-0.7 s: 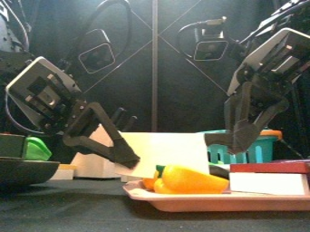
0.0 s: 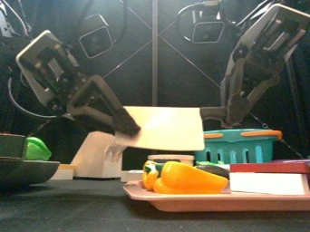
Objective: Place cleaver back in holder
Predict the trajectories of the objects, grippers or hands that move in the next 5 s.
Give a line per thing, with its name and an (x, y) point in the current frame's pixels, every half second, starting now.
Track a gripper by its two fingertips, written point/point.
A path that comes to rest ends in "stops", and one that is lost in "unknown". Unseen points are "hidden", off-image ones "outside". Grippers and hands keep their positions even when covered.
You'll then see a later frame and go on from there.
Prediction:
cleaver with black handle: (168, 126) (161, 106) (153, 98) (146, 100) (138, 102) (131, 106) (130, 108) (130, 111) (128, 113) (125, 113) (123, 113)
left gripper: (139, 132)/(135, 130) (125, 84)/(124, 92) (112, 71)/(112, 83) (100, 85)/(99, 94) (88, 99)/(86, 106) (82, 107)/(79, 113) (81, 108)/(79, 114) (81, 108)/(79, 114) (81, 109)/(79, 115) stops
right gripper: (231, 126)/(227, 122) (215, 105)/(212, 101) (200, 95)/(197, 92) (185, 93)/(182, 90) (170, 90)/(167, 88) (159, 91)/(156, 89) (158, 93)/(155, 91) (157, 97)/(154, 95) (154, 98)/(151, 95) (151, 97)/(148, 95) (147, 97)/(144, 94)

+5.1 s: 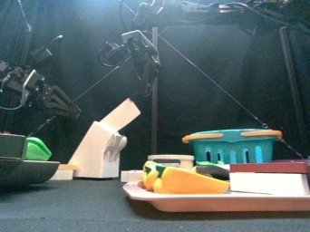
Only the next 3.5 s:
cleaver with black handle: (123, 113) (123, 113) (123, 113) (122, 114) (119, 115) (112, 124) (108, 130) (108, 130)
left gripper: (80, 111)/(77, 117) (86, 121)/(83, 126) (92, 130)/(89, 135) (96, 135)/(93, 140) (97, 135)/(93, 140) (97, 135)/(93, 140) (94, 127)/(91, 132) (92, 115)/(88, 120)
right gripper: (146, 96)/(143, 94) (145, 96)/(142, 93) (144, 95)/(141, 93) (140, 96)/(137, 94) (134, 96)/(131, 94) (132, 95)/(128, 93) (134, 92)/(130, 90) (137, 86)/(132, 84)

